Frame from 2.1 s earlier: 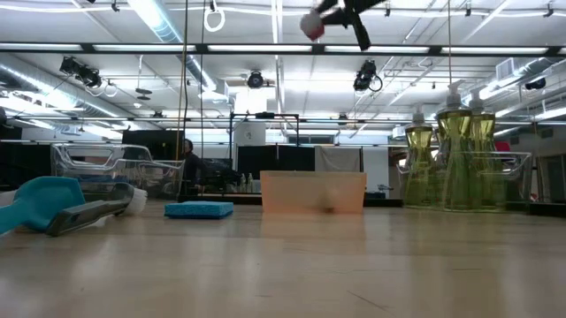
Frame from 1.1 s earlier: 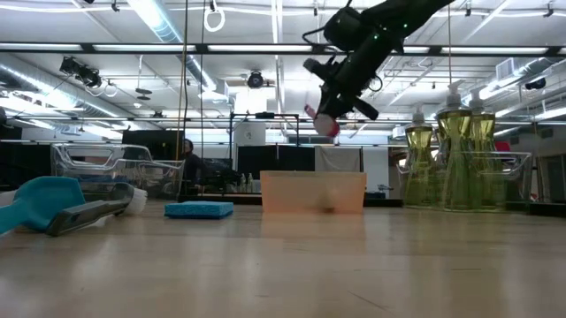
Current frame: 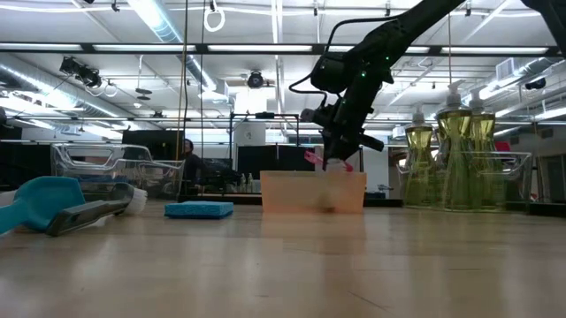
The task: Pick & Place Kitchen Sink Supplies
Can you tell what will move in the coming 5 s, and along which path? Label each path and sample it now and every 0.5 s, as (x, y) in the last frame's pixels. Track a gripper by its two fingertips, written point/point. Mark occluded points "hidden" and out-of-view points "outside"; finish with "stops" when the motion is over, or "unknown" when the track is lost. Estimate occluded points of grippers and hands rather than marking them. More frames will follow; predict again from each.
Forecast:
robot's right gripper: (324, 168)/(329, 170) (323, 168)/(329, 170) (319, 143)/(324, 147) (346, 64)/(349, 72) outside outside/(522, 12) outside outside outside outside outside/(561, 244)

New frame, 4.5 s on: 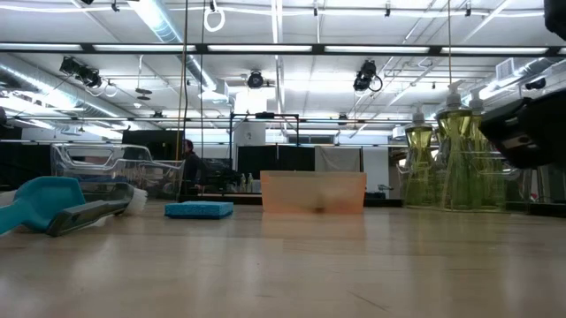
blue sponge: hidden hidden hidden hidden hidden (402, 78) (376, 80) (343, 78) (346, 62) (351, 63) (353, 67)
robot's left gripper: outside outside outside outside outside outside outside outside outside (276, 29)/(286, 7) (304, 53)/(314, 29)
robot's right gripper: outside outside/(561, 244) outside outside (558, 125)/(557, 125) (389, 82)/(389, 82) (342, 109)/(342, 109) (328, 71)/(328, 71) (341, 53)/(341, 53) (349, 51)/(349, 51) (349, 54)/(349, 54)

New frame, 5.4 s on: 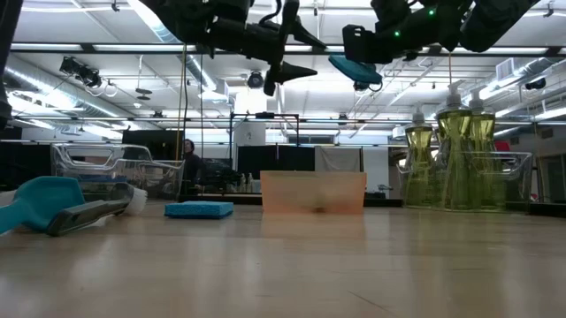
blue sponge: (355, 70) (355, 74) (351, 74) (349, 76) (348, 77) (349, 78) (350, 75) (319, 78) (258, 98) (197, 118) (156, 131)
robot's left gripper: (317, 67)/(327, 42) (327, 71)/(337, 45) (329, 75)/(339, 50) (325, 78)/(336, 53) (329, 71)/(334, 58) (331, 66)/(332, 65) (333, 64)/(333, 64) (308, 65)/(308, 64) (253, 69)/(253, 69) (196, 97)/(196, 97) (152, 108)/(153, 109)
robot's right gripper: (349, 57)/(349, 57) (350, 63)/(350, 63) (345, 64)/(345, 64) (343, 67)/(343, 67) (343, 67)/(343, 67) (341, 66)/(341, 66) (336, 53)/(345, 58) (337, 38)/(351, 48) (336, 42)/(350, 53) (335, 46)/(349, 57) (334, 51)/(348, 61)

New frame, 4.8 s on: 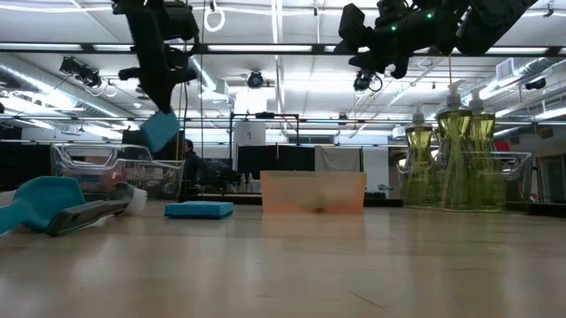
blue sponge: (160, 130) (150, 132) (141, 133) (138, 147) (135, 160) (134, 165) (137, 174) (141, 186) stops
robot's left gripper: (165, 106)/(166, 107) (145, 108)/(147, 108) (146, 111)/(147, 111) (145, 130)/(146, 130) (144, 142)/(145, 142) (143, 147)/(144, 147) (141, 146)/(144, 147) (137, 145)/(148, 148) (133, 140)/(145, 142) (152, 113)/(164, 111) (201, 90)/(208, 81)
robot's right gripper: (334, 50)/(348, 61) (334, 51)/(348, 61) (334, 51)/(348, 61) (334, 50)/(348, 61) (333, 52)/(347, 62) (332, 53)/(346, 63) (332, 53)/(346, 63) (332, 53)/(346, 63) (332, 52)/(346, 62) (324, 50)/(336, 61) (322, 48)/(333, 60)

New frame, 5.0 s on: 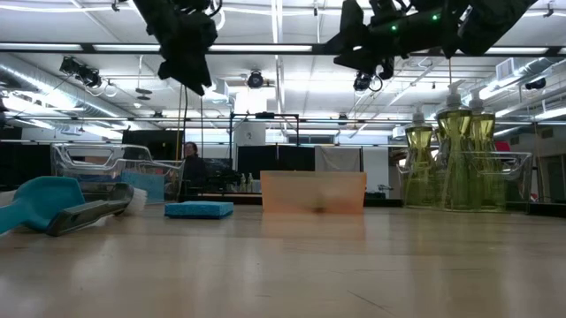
robot's left gripper: (201, 90)/(208, 81) (221, 69)/(224, 57) (223, 59)/(222, 46) (223, 55)/(220, 40) (226, 56)/(223, 42) (228, 71)/(227, 57) (234, 71)/(235, 58) (235, 71)/(236, 58) (238, 69)/(240, 55) stops
robot's right gripper: (322, 48)/(333, 60) (317, 36)/(328, 50) (315, 21)/(324, 40) (316, 4)/(323, 27) outside/(324, 1) outside outside/(444, 8) outside outside outside outside

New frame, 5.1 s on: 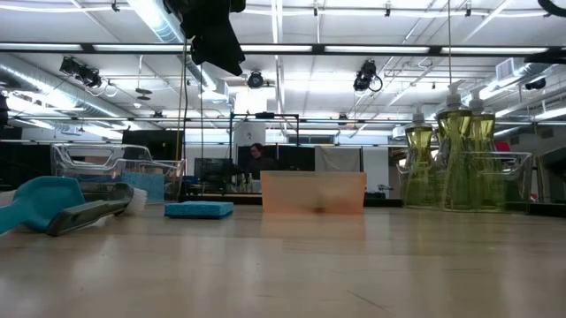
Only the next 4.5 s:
blue sponge: hidden hidden hidden hidden hidden (504, 67) (384, 33) (355, 11) (343, 1) (326, 2)
robot's left gripper: (239, 69)/(242, 56) (239, 69)/(242, 57) (239, 69)/(242, 57) (239, 69)/(242, 57) (245, 65)/(249, 52) (258, 54)/(262, 40) (265, 48)/(270, 32) (292, 7)/outside outside outside
robot's right gripper: outside outside outside outside outside (484, 64)/(484, 64) (389, 16)/(389, 16) outside outside outside

